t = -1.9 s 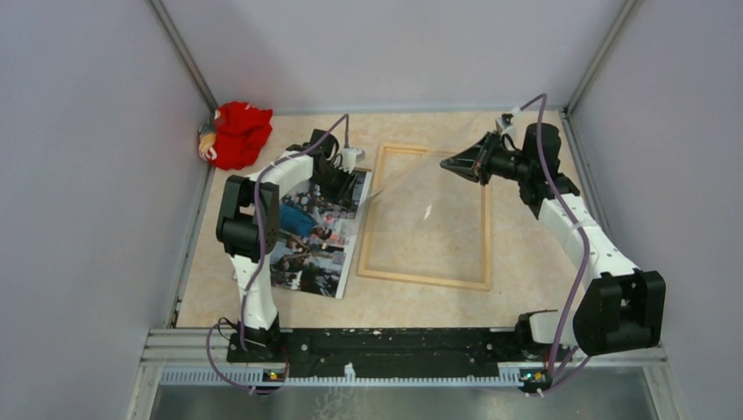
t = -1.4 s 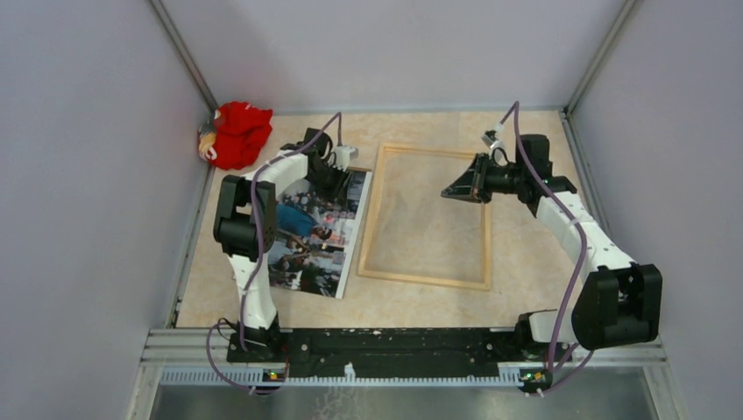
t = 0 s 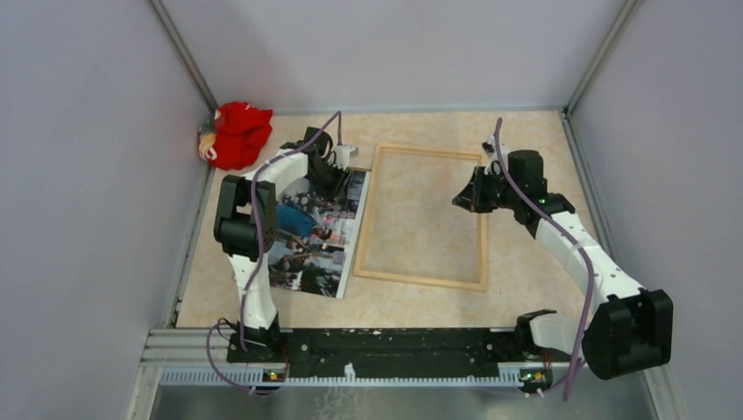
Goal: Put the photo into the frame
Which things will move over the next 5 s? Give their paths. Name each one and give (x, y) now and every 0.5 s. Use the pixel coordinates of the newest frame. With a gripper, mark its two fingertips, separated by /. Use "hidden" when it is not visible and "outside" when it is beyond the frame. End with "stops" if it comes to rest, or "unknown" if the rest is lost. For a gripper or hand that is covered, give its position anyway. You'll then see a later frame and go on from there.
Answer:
robot's left gripper: (339, 203)/(347, 206) (343, 204)/(350, 207) (352, 207)/(358, 211) stops
robot's right gripper: (453, 200)/(453, 200) (458, 202)/(458, 202) (458, 206)/(458, 206) (456, 209)/(456, 209) (455, 211)/(455, 211) (453, 209)/(467, 216) (456, 215)/(474, 222) (457, 216)/(482, 225) (455, 215)/(479, 225) (449, 218)/(471, 229) (451, 196)/(476, 203)

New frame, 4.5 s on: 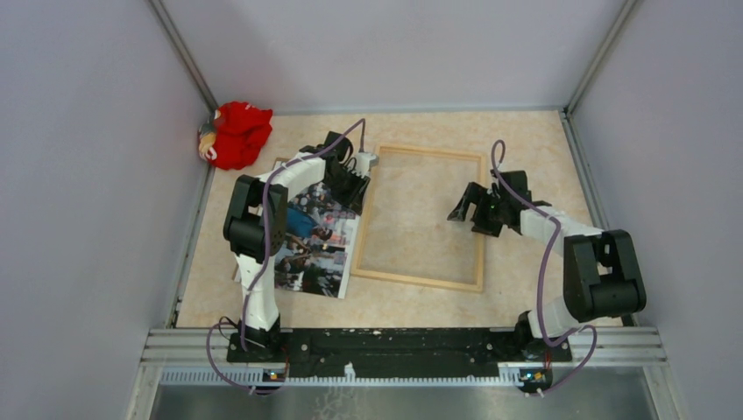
wooden picture frame: (423, 217) (423, 217) (423, 217) (423, 217) (423, 217) (423, 217) (423, 217) (423, 217) (423, 217) (423, 229) (425, 242)
clear plastic sheet: (423, 217) (423, 217) (423, 217) (423, 217) (423, 217) (423, 217) (423, 217) (423, 217) (423, 217) (423, 229) (425, 242)
robot's right gripper: (449, 218)/(471, 229) (451, 195)/(477, 202) (448, 167)/(472, 173) (447, 172)/(471, 177) (444, 153)/(468, 159) (444, 159)/(467, 164) (443, 155)/(466, 160) (442, 159)/(464, 164) (435, 126)/(458, 130) (429, 153)/(450, 157) (456, 173)/(477, 179)

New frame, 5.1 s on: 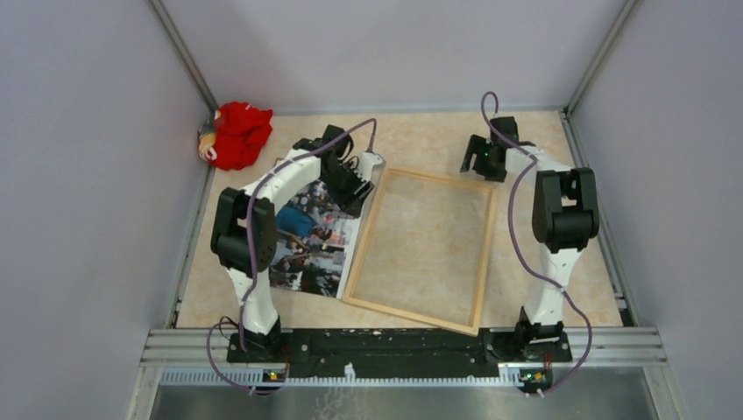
clear plastic sheet: (426, 246) (426, 246) (426, 252) (426, 252) (426, 252) (423, 247) (425, 243) (425, 242) (424, 242) (425, 230) (424, 219)
robot's left gripper: (350, 205)/(360, 217) (351, 266)/(349, 291) (350, 215)/(356, 232) (352, 221)/(359, 233) (353, 221)/(360, 232) (353, 220)/(359, 230) (354, 219)/(360, 230) (354, 220)/(360, 230) (354, 219)/(360, 229) (340, 194)/(350, 205) (343, 184)/(357, 200)
robot's right gripper: (461, 171)/(483, 178) (445, 170)/(469, 175) (473, 182)/(499, 192) (474, 200)/(497, 210) (472, 201)/(493, 211) (463, 195)/(481, 207) (450, 190)/(465, 202) (443, 197)/(457, 209) (443, 215)/(449, 222) (450, 174)/(450, 174) (452, 156)/(452, 156)

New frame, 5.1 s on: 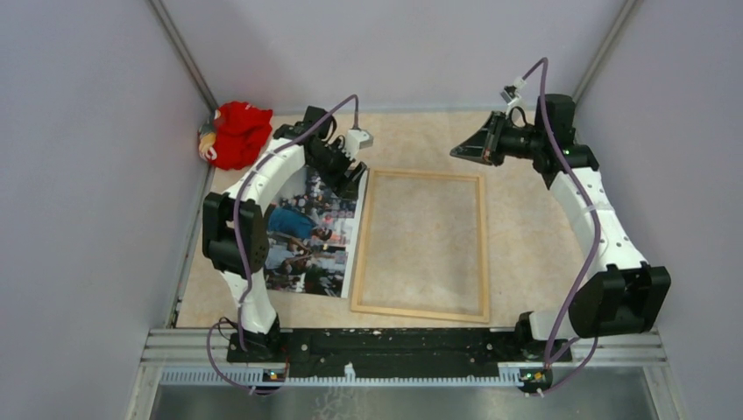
clear plastic sheet: (424, 216) (423, 217) (423, 226) (424, 241) (423, 244) (423, 245) (423, 243) (422, 237) (421, 235) stops
robot's left gripper: (342, 183)/(356, 198) (317, 176)/(333, 188) (315, 188)/(331, 199) (335, 204)/(348, 215) (335, 205)/(349, 216) (341, 209)/(354, 221) (342, 210)/(354, 221) (343, 212)/(354, 222) (345, 216)/(354, 223) (353, 224)/(358, 229) (354, 228)/(358, 231)
robot's right gripper: (451, 152)/(451, 152) (449, 148)/(449, 148) (450, 161)/(450, 161) (454, 186)/(457, 197) (454, 221)/(461, 234) (460, 236)/(462, 239) (454, 230)/(454, 230) (452, 215)/(452, 215) (447, 205)/(447, 205) (434, 199)/(434, 199) (431, 194)/(431, 194)

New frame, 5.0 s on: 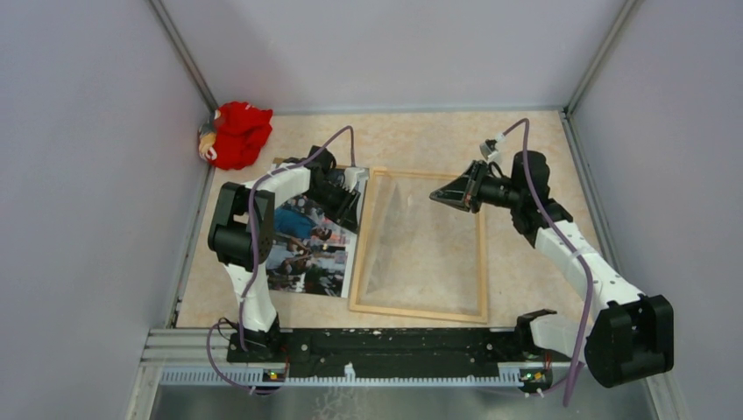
robot's right gripper: (430, 195)/(430, 195) (427, 200)/(427, 200) (439, 207)/(439, 207) (445, 207)/(445, 207) (442, 203)/(442, 203) (432, 204)/(432, 204) (443, 213)/(443, 213) (454, 226)/(454, 226) (461, 230)/(461, 230) stops

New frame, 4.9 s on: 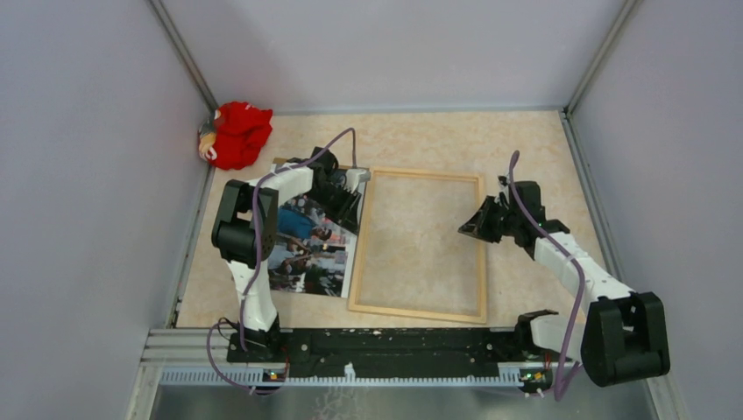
robot's right gripper: (461, 229)/(461, 229) (457, 227)/(457, 227) (448, 215)/(448, 215) (446, 212)/(446, 212) (445, 208)/(445, 208) (445, 212)/(445, 212) (447, 208)/(447, 208) (456, 222)/(456, 222) (459, 222)/(459, 222) (456, 222)/(459, 224) (455, 227)/(472, 236)

